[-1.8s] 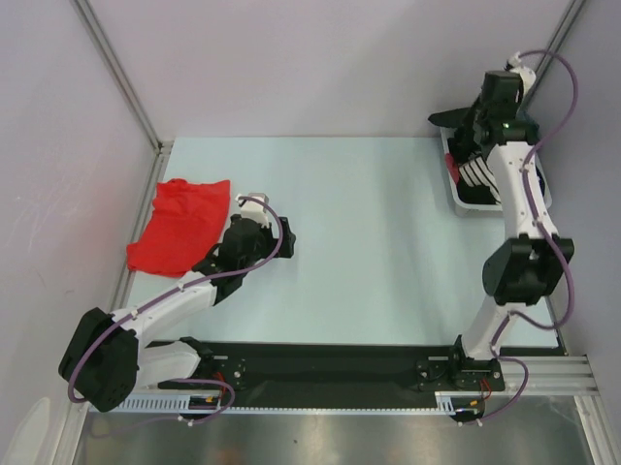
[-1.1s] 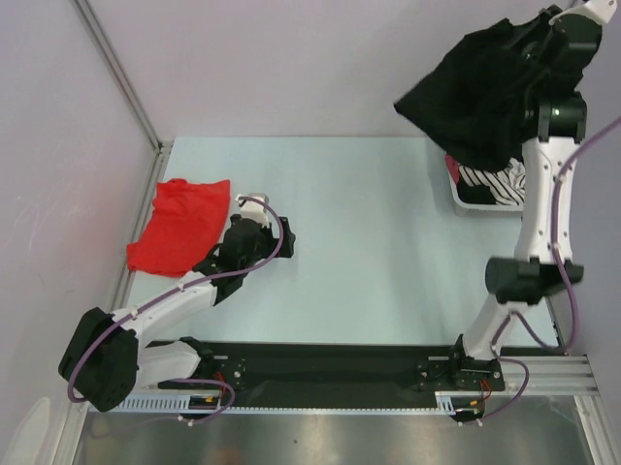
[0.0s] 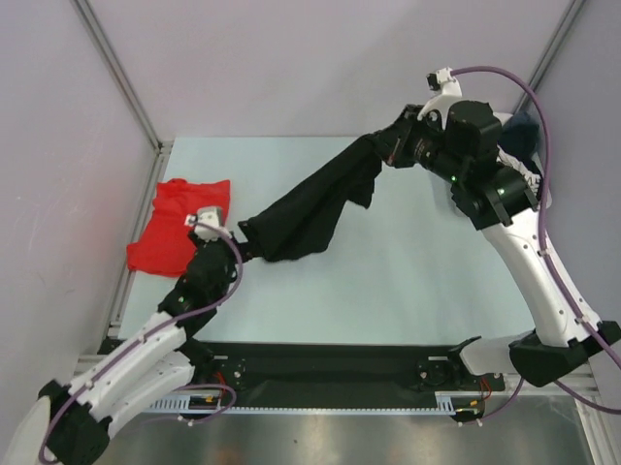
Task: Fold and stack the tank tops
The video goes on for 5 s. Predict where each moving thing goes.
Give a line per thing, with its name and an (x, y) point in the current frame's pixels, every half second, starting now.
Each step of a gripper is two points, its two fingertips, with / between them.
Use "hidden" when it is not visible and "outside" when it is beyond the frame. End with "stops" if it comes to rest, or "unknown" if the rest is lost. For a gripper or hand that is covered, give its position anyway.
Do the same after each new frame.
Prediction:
black tank top: (315, 204) (327, 226) (338, 248) (339, 250) (339, 250) (339, 249) (334, 231) (323, 204) (318, 211) (322, 214) (339, 206)
robot's left gripper: (227, 232)/(259, 227) (228, 236)/(261, 230) (264, 240)/(295, 243) (289, 246)/(318, 256) (292, 253)/(321, 265) (318, 261)/(330, 268) (305, 228)/(305, 228) (239, 193)/(239, 193) (198, 174)/(198, 174) (154, 175)/(154, 175) (189, 45)/(189, 45)
robot's right gripper: (369, 138)/(369, 138) (375, 206)/(394, 209) (378, 219)/(398, 223) (363, 196)/(382, 199) (367, 193)/(367, 193) (389, 192)/(389, 192) (414, 178)/(414, 178) (476, 161)/(476, 161) (482, 144)/(482, 144) (567, 185)/(567, 185) (492, 35)/(492, 35)

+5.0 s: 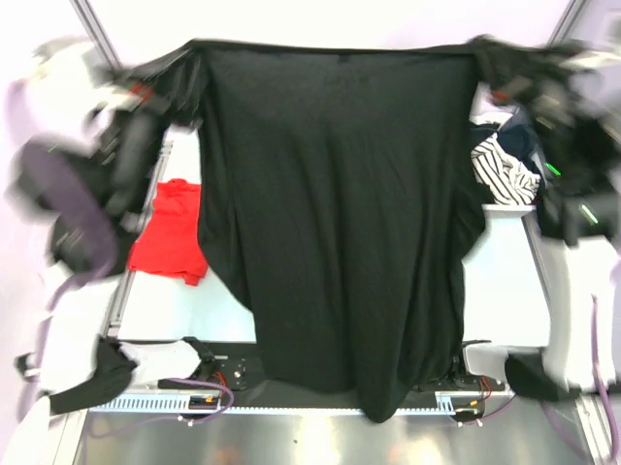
black tank top: (340, 205) (313, 166) (287, 126) (310, 180) (351, 244) (389, 268) (401, 264) stops
robot's left gripper: (192, 41)/(192, 41) (225, 39)/(225, 39) (88, 81)/(88, 81) outside (342, 95)/(343, 95) (334, 104)/(363, 102) (278, 174)/(311, 170) (269, 223)/(298, 220) (266, 211)/(283, 206) (257, 213)/(282, 206) (267, 218)/(267, 218)
robot's right gripper: (481, 38)/(481, 38) (458, 38)/(458, 38) (513, 58)/(513, 58) (531, 71)/(531, 71) (492, 160)/(492, 160) (511, 169)/(519, 187) (447, 151)/(466, 163) (402, 190)/(423, 197) (407, 198)/(427, 205) (403, 201)/(424, 207) (398, 188)/(417, 194)

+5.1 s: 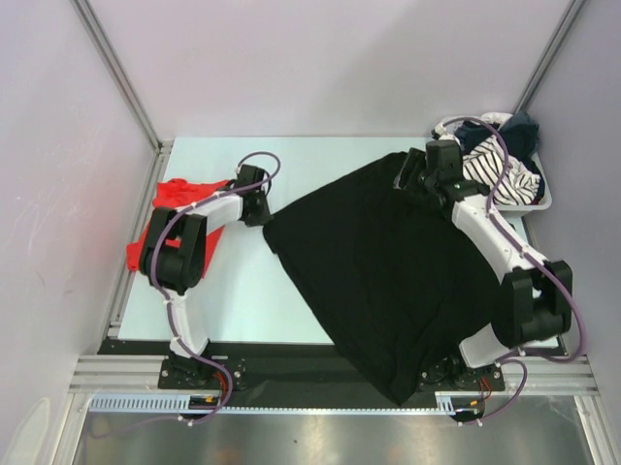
robot's left gripper: (265, 223)/(265, 223) (264, 238)/(264, 238) (265, 238)/(265, 238) (265, 238)/(265, 238) (259, 237)/(259, 237) (244, 219)/(244, 219) (246, 225)/(246, 225) (247, 226)/(247, 226) (248, 226)/(248, 226) (248, 227)/(248, 227) (255, 233)/(255, 233)
robot's right gripper: (397, 181)/(417, 187) (388, 161)/(404, 166) (384, 155)/(397, 160) (384, 161)/(390, 164) (387, 160)/(387, 160) (394, 132)/(395, 133) (379, 146)/(385, 149) (375, 161)/(380, 164) (373, 156)/(381, 159) (374, 161)/(374, 161) (392, 150)/(392, 150)

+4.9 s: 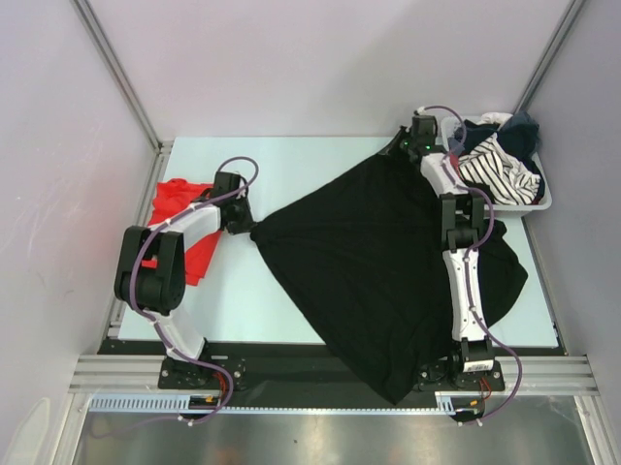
black tank top: (394, 264) (396, 265) (400, 269) (404, 274) (405, 276) (406, 279) (407, 282) stops
robot's left gripper: (252, 229)/(252, 229) (259, 235)/(259, 235) (275, 251)/(275, 251) (286, 258)/(286, 258) (295, 271)/(295, 271) (307, 283)/(307, 283) (317, 297)/(317, 297) (325, 317)/(325, 317) (326, 323)/(340, 330) (316, 310)/(348, 326) (281, 285)/(311, 288)
robot's right gripper: (382, 153)/(382, 153) (401, 146)/(401, 146) (408, 152)/(408, 152) (413, 157)/(413, 157) (423, 164)/(423, 164) (432, 171)/(432, 171) (444, 177)/(444, 177) (453, 192)/(453, 192) stops

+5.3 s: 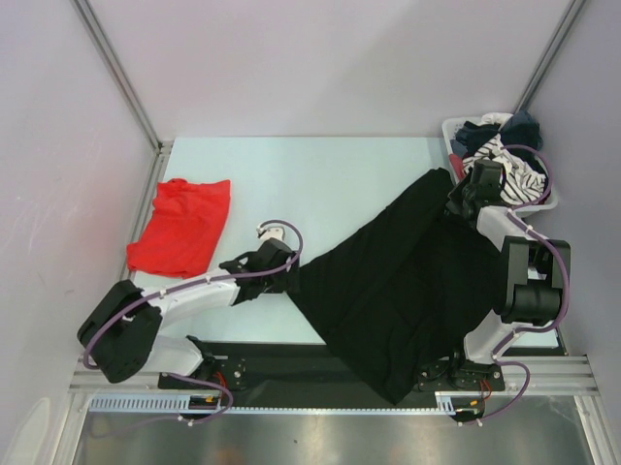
black tank top: (408, 286) (408, 286) (409, 287) (409, 287) (408, 286) (408, 286) (408, 285) (406, 282) (404, 276) (399, 276) (386, 272)
robot's left gripper: (270, 281)/(297, 281) (274, 276)/(292, 275) (279, 272)/(295, 272) (281, 271)/(296, 271) (281, 272)/(295, 271) (280, 272)/(296, 272) (288, 269)/(296, 269) (281, 264)/(281, 264) (267, 266)/(288, 263) (291, 277)/(291, 277) (273, 270)/(273, 270)
robot's right gripper: (457, 192)/(457, 192) (460, 194)/(460, 194) (468, 198)/(468, 198) (474, 197)/(483, 204) (442, 178)/(454, 184) (413, 184)/(427, 188) (418, 191)/(420, 191) (409, 187)/(409, 187) (404, 166)/(404, 166) (408, 176)/(408, 176) (406, 171)/(406, 171)

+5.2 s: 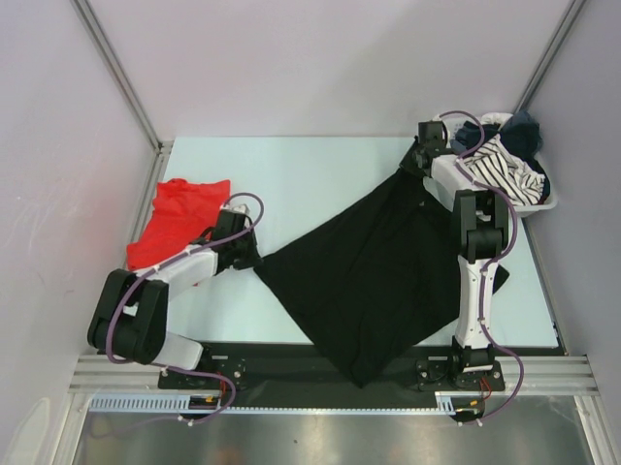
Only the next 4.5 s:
black tank top: (381, 270) (354, 246) (341, 233) (342, 232) (342, 232) (342, 232) (341, 233) (339, 236) (337, 239) (339, 241)
robot's left gripper: (260, 261)/(260, 261) (235, 230)/(235, 230) (214, 211)/(235, 201) (239, 242)/(266, 235) (274, 296)/(302, 299) (287, 313)/(314, 319) (307, 320)/(307, 320) (298, 338)/(298, 338) (297, 338)/(297, 338) (286, 323)/(286, 323)
robot's right gripper: (403, 167)/(403, 167) (386, 142)/(386, 142) (380, 136)/(391, 144) (408, 164)/(428, 172) (449, 222)/(467, 236) (450, 233)/(460, 242) (456, 241)/(456, 241) (461, 241)/(467, 247) (445, 244)/(448, 247) (459, 264)/(459, 264)

